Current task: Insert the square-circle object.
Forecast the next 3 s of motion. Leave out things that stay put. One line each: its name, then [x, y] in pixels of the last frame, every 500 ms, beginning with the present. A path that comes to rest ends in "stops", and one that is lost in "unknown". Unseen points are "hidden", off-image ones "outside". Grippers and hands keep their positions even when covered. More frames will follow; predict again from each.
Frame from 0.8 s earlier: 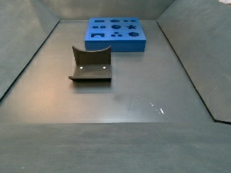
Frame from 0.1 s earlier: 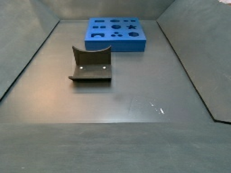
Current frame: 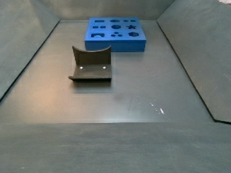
red square-circle peg: hidden [123, 1] [124, 5] [125, 5] [127, 4] [129, 7] [131, 9]

